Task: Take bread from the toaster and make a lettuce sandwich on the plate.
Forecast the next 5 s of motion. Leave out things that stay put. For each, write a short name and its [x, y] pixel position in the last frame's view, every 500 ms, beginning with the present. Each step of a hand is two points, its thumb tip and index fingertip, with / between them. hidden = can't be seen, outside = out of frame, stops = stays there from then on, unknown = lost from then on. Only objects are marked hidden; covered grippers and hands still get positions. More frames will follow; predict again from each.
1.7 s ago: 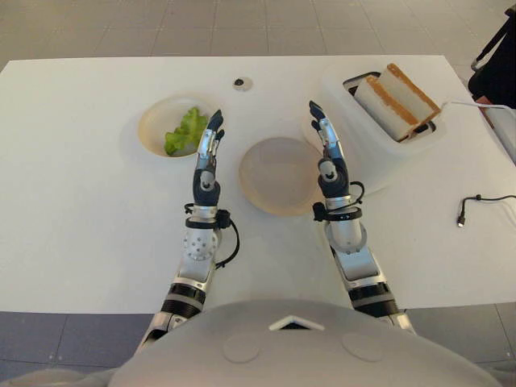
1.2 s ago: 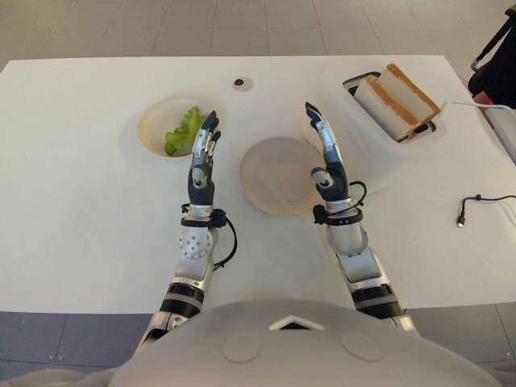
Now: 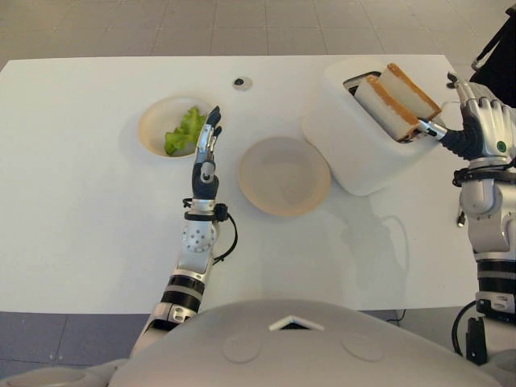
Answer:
white bread slice: [406, 100] [405, 100] [403, 100] [400, 99] [398, 94] [399, 94] [400, 93] [411, 80] [426, 63] [370, 111] [287, 183]
white bread slice: [384, 110] [383, 111] [382, 111] [379, 109] [379, 102] [377, 102] [379, 99] [381, 99] stops
left robot hand: [206, 173]/[217, 110] [206, 172]/[216, 109] [206, 172]/[215, 109] [206, 172]/[214, 108] [206, 172]/[213, 108] [205, 172]/[213, 108] [205, 173]/[213, 109] [204, 174]/[211, 109] [203, 175]/[210, 110] [206, 163]/[196, 113] [206, 148]/[179, 117]
right robot hand: [418, 121]/[449, 74] [465, 74]/[489, 34] [476, 61]/[498, 21] [432, 98]/[461, 50] [416, 106]/[436, 85] [411, 111]/[443, 71] [407, 114]/[438, 75] [421, 93]/[445, 61] [439, 66]/[457, 40] [383, 103]/[392, 84] [301, 165]/[302, 149]

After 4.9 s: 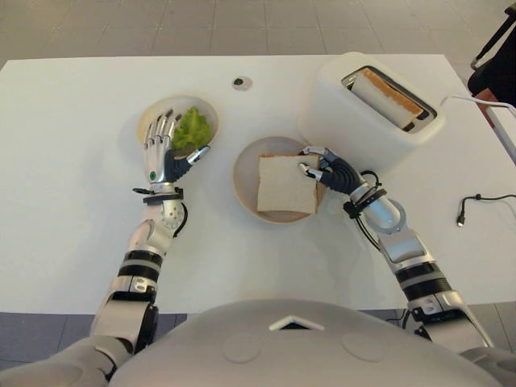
white bread slice: [288, 184] [284, 182] [281, 180] [280, 180] [280, 180] [280, 180] [280, 180] [280, 180] [280, 180] [273, 174] [266, 169]
white bread slice: [383, 102] [384, 102] [385, 101] [397, 94] [393, 98] [393, 98] [392, 98] [352, 85] [282, 168] [273, 163] [263, 158]
green lettuce leaf: [190, 131] [190, 133] [189, 135] [268, 142] [271, 160] [280, 180] [280, 180] [280, 180] [279, 182] [274, 176] [269, 170]
taupe round plate: [279, 180] [279, 180] [279, 180] [279, 180] [279, 180] [279, 180] [279, 180] [279, 180] [279, 180] [270, 175] [261, 170]
cream round plate: [177, 127] [175, 131] [172, 135] stops
white toaster: [369, 119] [370, 119] [370, 119] [373, 118] [373, 118] [373, 118] [370, 118] [371, 118] [372, 118] [375, 115] [378, 113]
left robot hand: [209, 148]/[180, 115] [197, 149]/[178, 122] [185, 150]/[176, 129] [256, 159]/[256, 138] [264, 178]/[262, 156] [283, 194]/[275, 156] [263, 173]/[252, 113] [217, 164]/[194, 95] [244, 200]/[230, 112] [255, 191]/[249, 133] [266, 181]/[268, 153]
right robot hand: [300, 165]/[301, 152] [306, 165]/[305, 135] [311, 165]/[309, 117] [350, 147]/[353, 82] [428, 125]/[444, 34] [439, 110]/[473, 38] [393, 110]/[412, 85] [378, 82]/[394, 57] [297, 152]/[302, 139] [300, 165]/[302, 154] [304, 179]/[303, 170]

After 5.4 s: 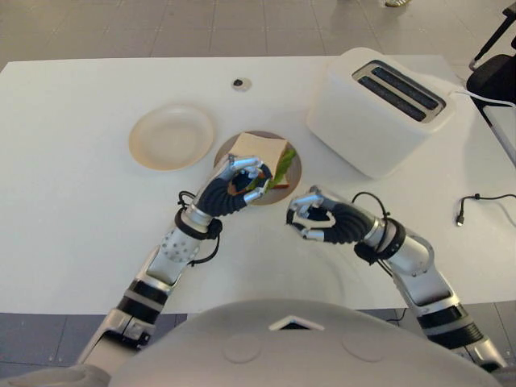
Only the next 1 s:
white bread slice: [263, 167] [262, 151] [263, 137]
white bread slice: [257, 157] [257, 137] [261, 122]
green lettuce leaf: [267, 168] [263, 152] [265, 139]
taupe round plate: [258, 168] [260, 148] [264, 133]
left robot hand: [265, 189]/[269, 174] [261, 204]/[265, 192] [248, 187]/[250, 179]
right robot hand: [300, 232]/[289, 219] [274, 201]/[269, 189] [293, 172]/[308, 168]

